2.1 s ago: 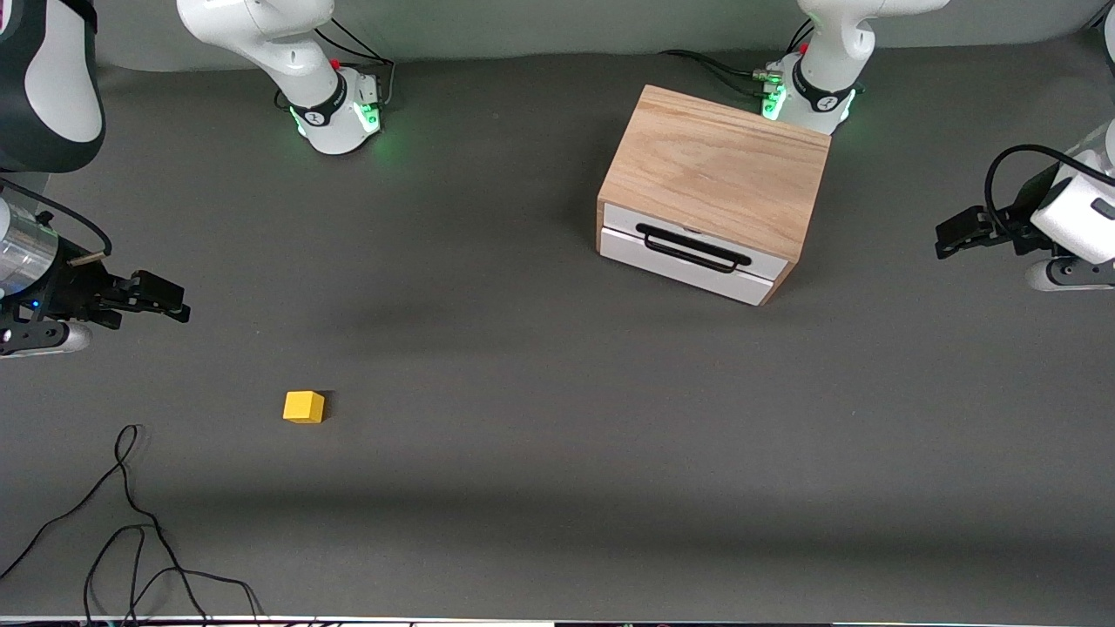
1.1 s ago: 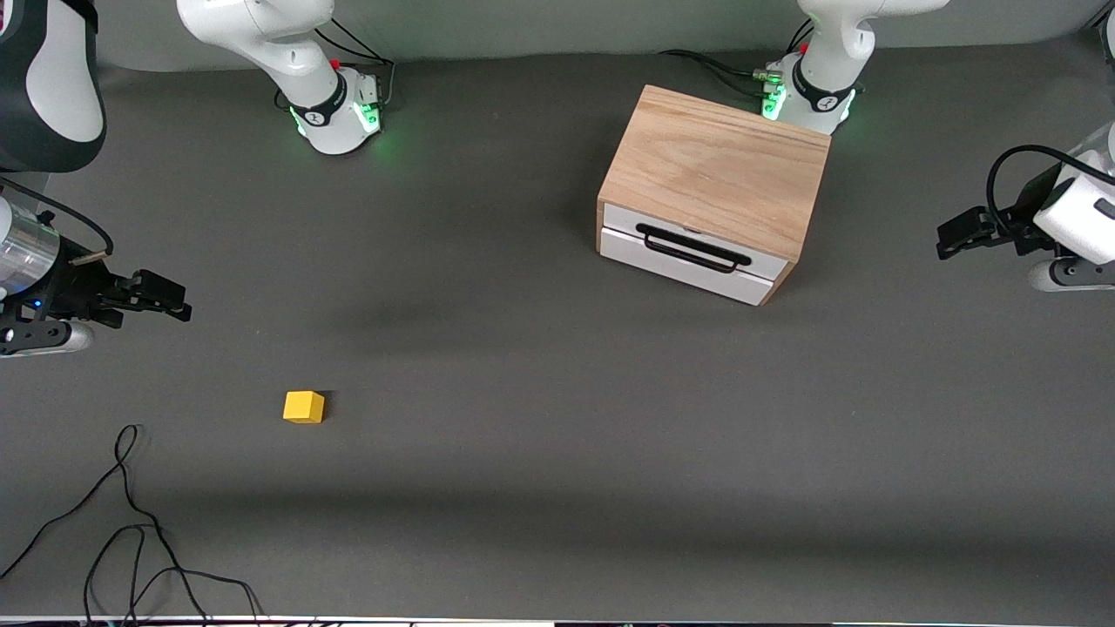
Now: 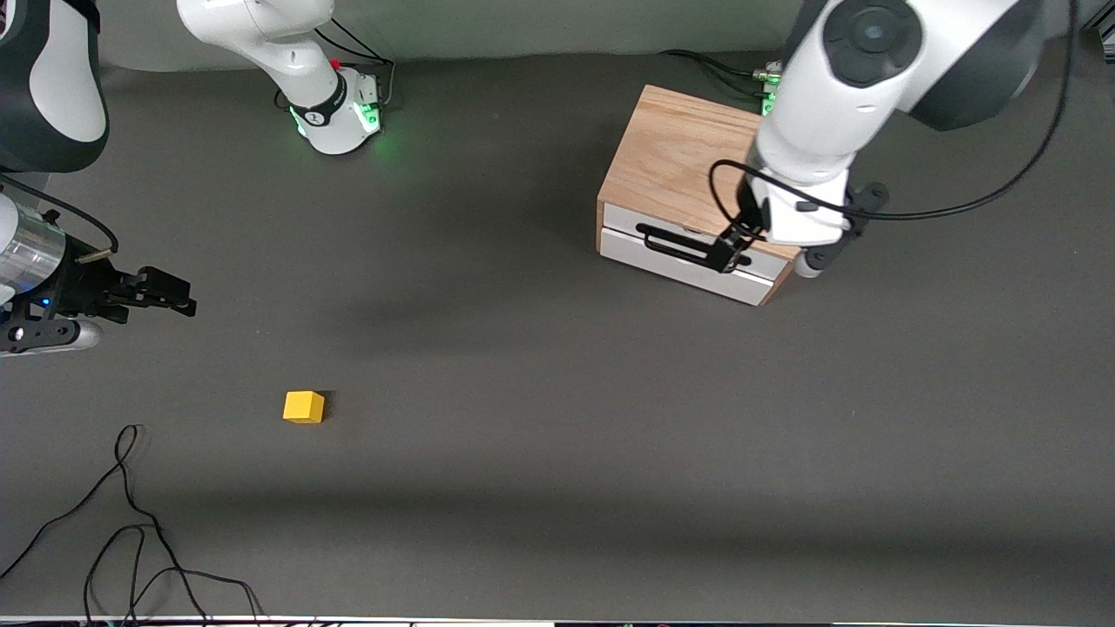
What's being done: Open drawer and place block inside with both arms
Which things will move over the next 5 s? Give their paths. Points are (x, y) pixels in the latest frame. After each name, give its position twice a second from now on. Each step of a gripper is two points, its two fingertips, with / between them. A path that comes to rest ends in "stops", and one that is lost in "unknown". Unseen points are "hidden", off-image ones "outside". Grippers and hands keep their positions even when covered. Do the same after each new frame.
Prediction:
robot's left gripper: (720, 265)/(761, 220) (684, 258)/(708, 204) (681, 239)/(705, 185) (680, 261)/(701, 209) (672, 284)/(691, 235) (671, 286)/(690, 239) (670, 291)/(687, 245) (669, 296)/(686, 251) (670, 301)/(687, 255) (675, 306)/(691, 261) (671, 314)/(687, 269)
robot's right gripper: (129, 317)/(192, 310) (129, 316)/(191, 310) (133, 317)/(195, 310) (134, 317)/(196, 310) (136, 325)/(198, 318) (144, 335)/(205, 328) (144, 335)/(205, 329) (145, 336)/(206, 330) (146, 336)/(207, 330) (148, 337)/(209, 331) (154, 331)/(213, 325)

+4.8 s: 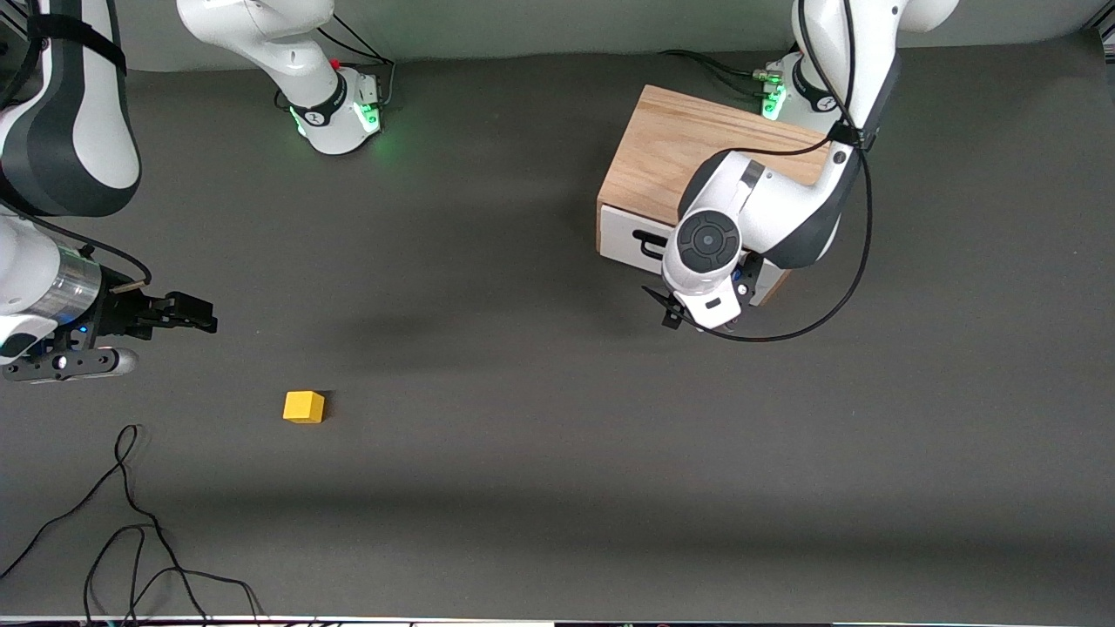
white-fronted wooden drawer with black handle: (702, 219) (699, 226) (693, 239) (686, 257) (683, 268) (681, 271) (681, 272) (677, 282) stops
robot's left gripper: (673, 311)/(689, 265) (667, 321)/(683, 275) (659, 338)/(675, 292) (647, 358)/(663, 312) (645, 369)/(661, 322) (645, 372)/(661, 325) (645, 371)/(661, 325) (636, 383)/(654, 336) (624, 388)/(644, 342) (685, 413)/(706, 360) (793, 363)/(839, 318)
robot's right gripper: (153, 333)/(213, 327) (155, 330)/(214, 324) (157, 331)/(216, 325) (164, 331)/(224, 324) (166, 332)/(226, 324) (166, 332)/(225, 324) (166, 333)/(226, 325) (179, 338)/(239, 331) (181, 353)/(242, 348) (237, 408)/(290, 405) (270, 405)/(316, 406)

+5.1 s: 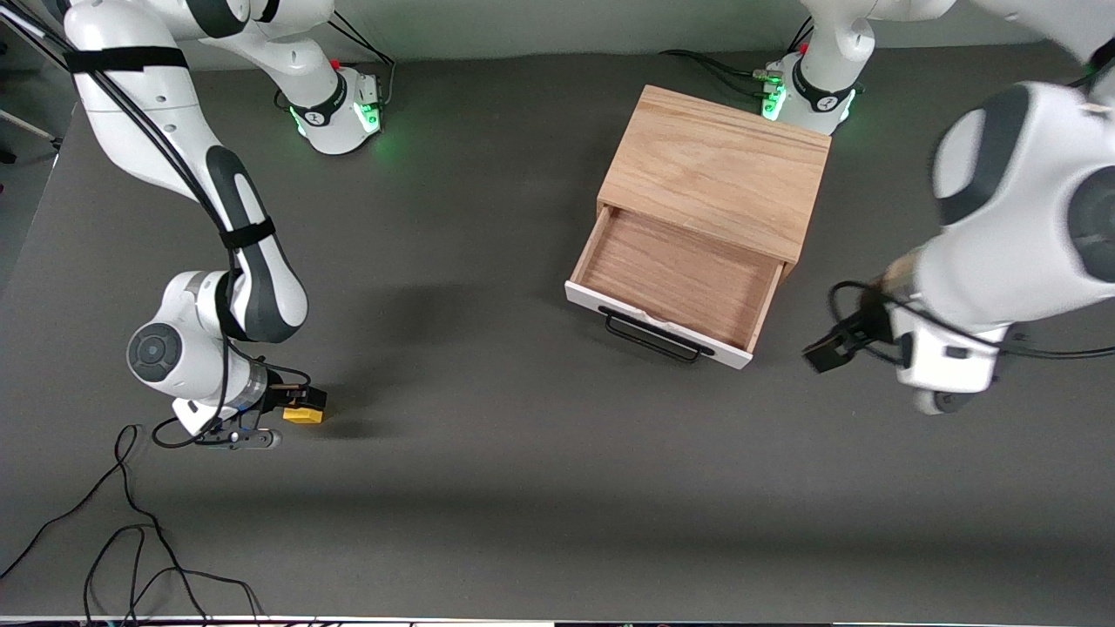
yellow block: (303, 406) (305, 409) (353, 384) (434, 352) (530, 320) (627, 288) (655, 276) stops
robot's left gripper: (810, 355)/(860, 313) (899, 301)/(963, 280) (923, 290)/(993, 278) (942, 287)/(1013, 281) (942, 277)/(1014, 272) stops
robot's right gripper: (273, 405)/(319, 405) (288, 408)/(315, 409) (303, 398)/(331, 402) (461, 313)/(492, 320) (596, 265)/(629, 272) (638, 273)/(669, 278) (640, 273)/(669, 279) (636, 269)/(664, 276) (635, 265)/(668, 273) (629, 261)/(677, 274) (608, 264)/(660, 281)

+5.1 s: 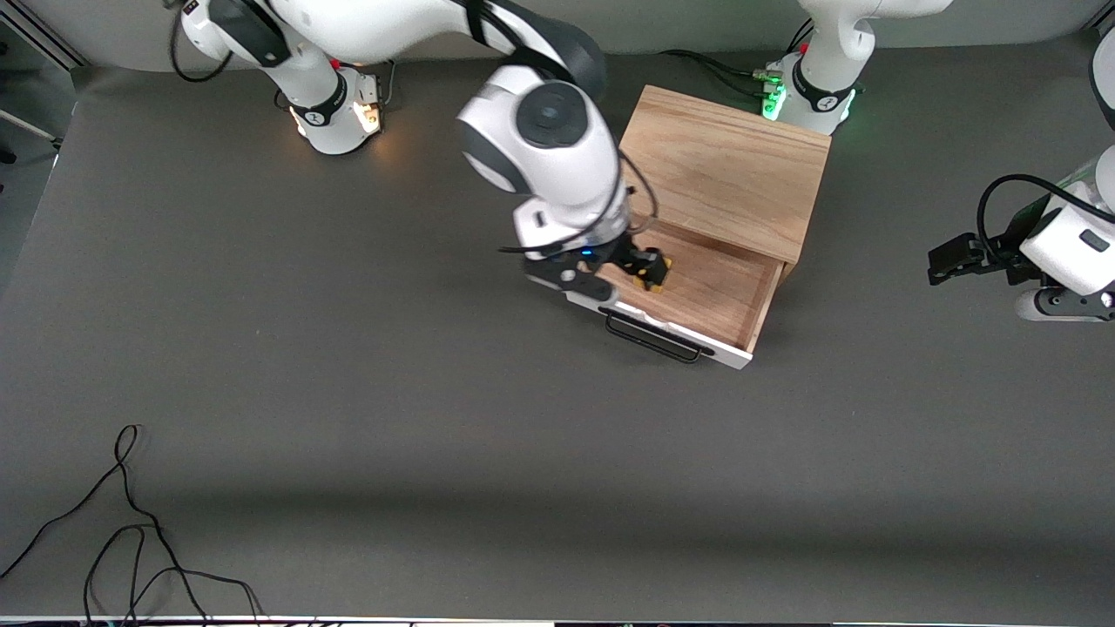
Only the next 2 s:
robot's right gripper: (596, 265)/(648, 284) (446, 272)/(504, 294) (276, 297)/(334, 313) (172, 314)/(226, 327) (121, 314)/(180, 319)

